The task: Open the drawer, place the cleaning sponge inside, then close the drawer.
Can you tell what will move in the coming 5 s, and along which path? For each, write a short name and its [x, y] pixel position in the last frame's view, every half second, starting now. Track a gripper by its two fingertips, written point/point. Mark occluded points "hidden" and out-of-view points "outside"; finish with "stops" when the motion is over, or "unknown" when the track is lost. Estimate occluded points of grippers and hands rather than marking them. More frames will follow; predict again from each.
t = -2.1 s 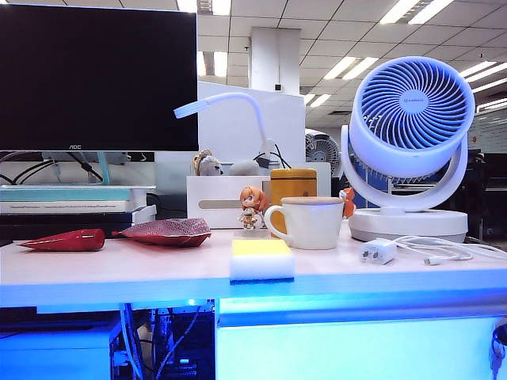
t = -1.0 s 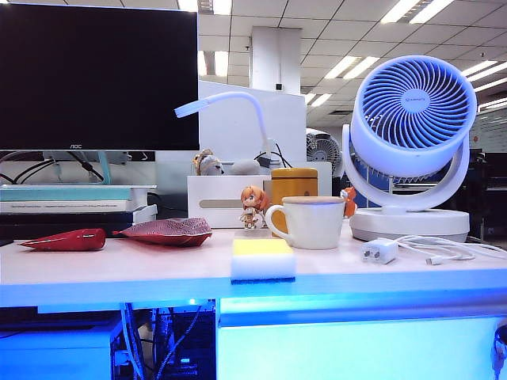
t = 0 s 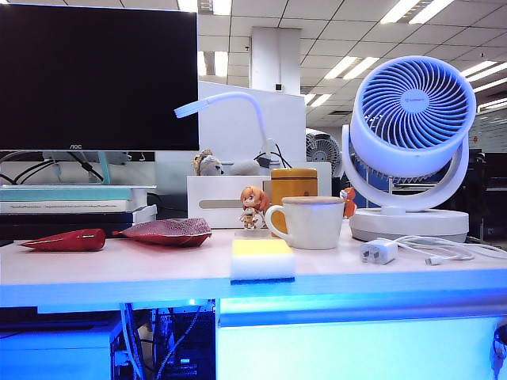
robot's right gripper: outside outside outside [442, 41]/[444, 44] [490, 137]/[492, 140] outside [473, 201]/[502, 274] [458, 222]/[480, 289] [455, 226]/[478, 290] [450, 240]/[473, 302] [444, 236]/[465, 297]

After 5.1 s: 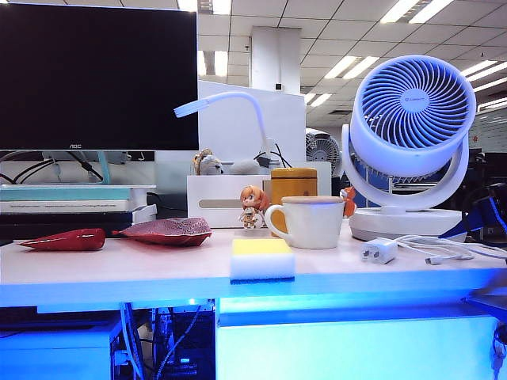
robot's right gripper: [443, 236]/[464, 297] [440, 236]/[461, 297] [429, 230]/[449, 292] [474, 236]/[497, 299] [467, 236]/[486, 297] [462, 232]/[478, 294] [463, 226]/[480, 289] [470, 226]/[489, 288] [469, 233]/[486, 294] [468, 238]/[486, 297] [459, 238]/[474, 297]

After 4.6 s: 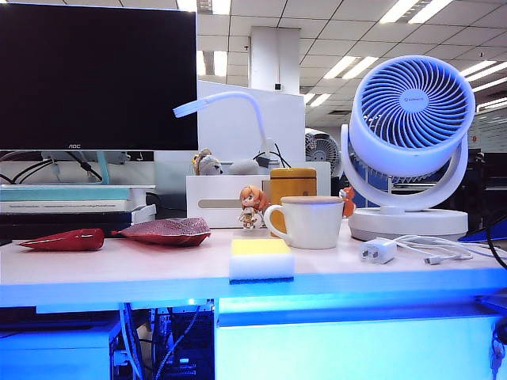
robot's right gripper: [464, 238]/[481, 297] [458, 237]/[474, 296] [463, 236]/[481, 297] [467, 239]/[485, 301] [486, 260]/outside [489, 198]/outside outside/[497, 65] outside outside [412, 2]/[414, 4] [393, 20]/[397, 23]

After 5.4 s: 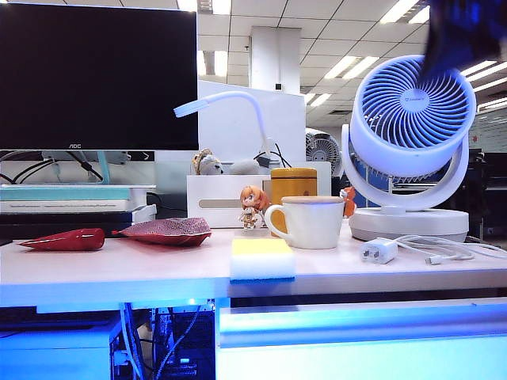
robot's right gripper: [412, 76]/[415, 77] [415, 221]/[418, 221] [411, 249]/[413, 249] [410, 287]/[413, 287] [411, 308]/[413, 308] [423, 322]/[426, 323] [434, 332]/[437, 333] [457, 350]/[461, 350] [479, 363]/[482, 363] [497, 378]/[501, 378] outside

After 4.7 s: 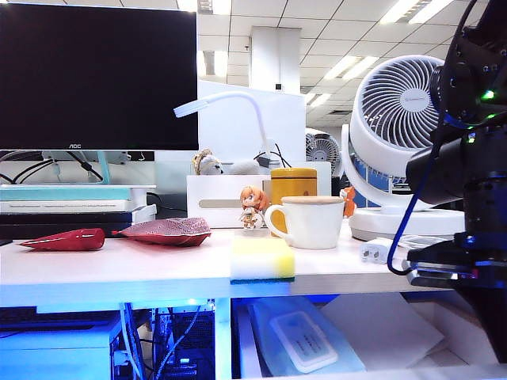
robot's right gripper: outside [456, 312]/[459, 312] [396, 141]/[398, 142] [403, 39]/[407, 42] [295, 34]/[350, 100] [264, 157]/[318, 201] [261, 214]/[314, 248] [261, 212]/[314, 244] [193, 173]/[214, 187] [211, 253]/[214, 254] [240, 284]/[243, 285]

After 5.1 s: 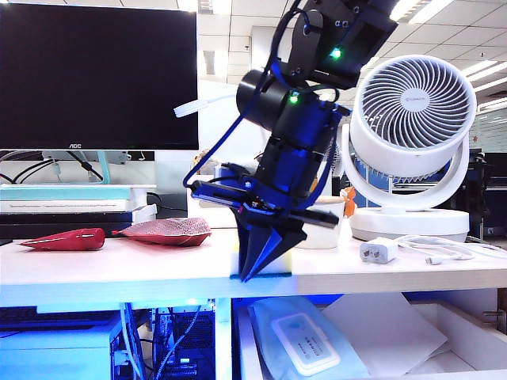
yellow and green sponge: [261, 257] [268, 253] [272, 251] [271, 251] [270, 250] [277, 241] [337, 133] [392, 226] [422, 322] [429, 338] [449, 370]
robot's right gripper: [241, 281]/[244, 281] [262, 268]/[264, 268] [225, 171]/[281, 182] [232, 212]/[286, 216] [235, 247]/[289, 251] [266, 251]/[270, 251] [310, 151]/[315, 151] [389, 237]/[394, 237] [414, 329]/[420, 328] [416, 336]/[422, 335] outside

